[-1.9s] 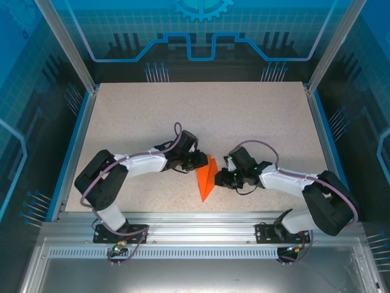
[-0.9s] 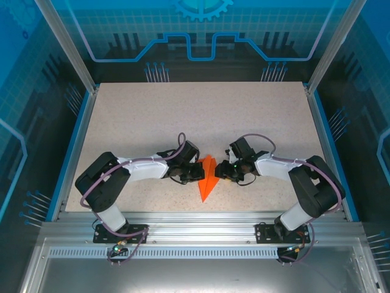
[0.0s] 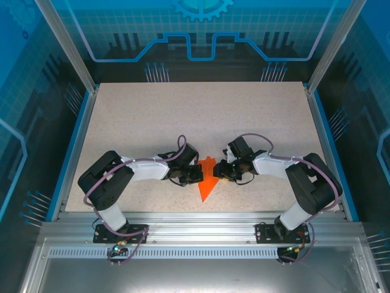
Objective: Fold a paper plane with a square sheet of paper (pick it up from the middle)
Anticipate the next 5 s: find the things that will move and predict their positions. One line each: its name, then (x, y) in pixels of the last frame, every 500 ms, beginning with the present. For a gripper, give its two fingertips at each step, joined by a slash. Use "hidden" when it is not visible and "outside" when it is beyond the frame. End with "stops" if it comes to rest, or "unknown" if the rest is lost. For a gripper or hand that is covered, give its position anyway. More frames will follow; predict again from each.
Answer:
robot's right gripper: (214, 175)/(220, 177) (214, 174)/(221, 175) (213, 172)/(220, 173) (210, 173)/(216, 174) (210, 178)/(217, 180) (212, 172)/(219, 173) (212, 174)/(219, 175) (210, 179)/(216, 181) (204, 176)/(210, 178) (203, 176)/(208, 178) (203, 174)/(203, 174)

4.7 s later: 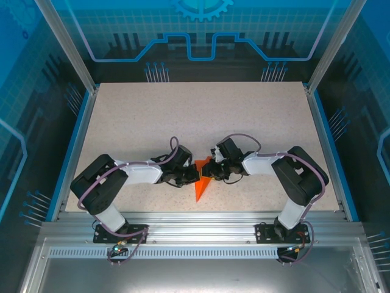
orange folded paper: (203, 176) (208, 167) (212, 167) (209, 172) (201, 178) stops
robot's left gripper: (198, 179)/(198, 179) (191, 174)/(195, 173) (173, 170)/(178, 168) (153, 173)/(160, 169) (150, 176)/(159, 171) (162, 179)/(171, 175) (177, 180)/(185, 176) (182, 184)/(193, 181) (186, 184)/(196, 178) (185, 187)/(196, 181) (189, 184)/(197, 179)
robot's right gripper: (202, 175)/(205, 176) (207, 167)/(207, 167) (231, 155)/(232, 155) (206, 170)/(207, 169) (189, 184)/(200, 178) (201, 175)/(207, 174) (205, 180)/(207, 180) (210, 182)/(211, 183) stops

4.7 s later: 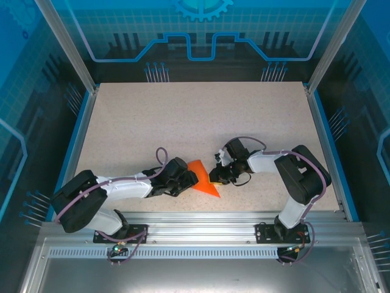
robot's left gripper: (185, 187)/(195, 181) (190, 183)/(198, 178) (193, 179)/(199, 175) (194, 174)/(200, 170) (193, 174)/(196, 172) (194, 174)/(195, 173) (195, 173)/(195, 173) (195, 173)/(196, 173) (195, 174)/(196, 173) (195, 174)/(196, 173) (192, 172)/(200, 167)
robot's right gripper: (209, 182)/(211, 182) (209, 182)/(211, 182) (210, 181)/(211, 182) (209, 180)/(211, 181) (209, 179)/(211, 180) (214, 171)/(219, 172) (205, 190)/(213, 185) (203, 192)/(209, 184) (202, 188)/(206, 182) (203, 185)/(204, 184) (206, 182)/(206, 182)

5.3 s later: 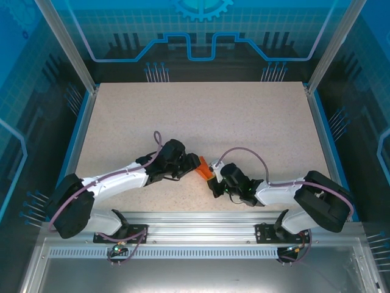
robot's left gripper: (189, 169)/(198, 163) (193, 170)/(199, 166) (199, 170)/(205, 166) (205, 166)/(210, 163) stops
robot's right gripper: (208, 180)/(208, 180) (210, 177)/(210, 177) (211, 174)/(211, 174) (211, 176)/(211, 176) (213, 176)/(217, 176) (215, 177)/(215, 177) (209, 174)/(209, 174) (207, 175)/(207, 175) (206, 176)/(206, 176) (208, 175)/(210, 175) (209, 174)/(214, 175)

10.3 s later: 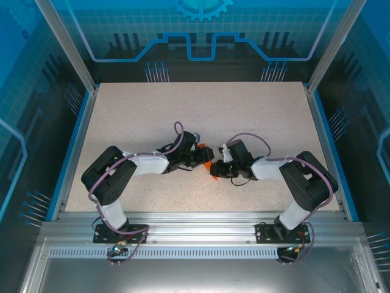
robot's right gripper: (210, 172)/(212, 172) (209, 170)/(214, 171) (208, 170)/(214, 168) (211, 169)/(212, 168) (204, 168)/(204, 168) (204, 173)/(204, 173) (204, 172)/(204, 172) (204, 171)/(204, 171) (204, 171)/(204, 171) (207, 172)/(208, 172) (209, 172)/(211, 172)

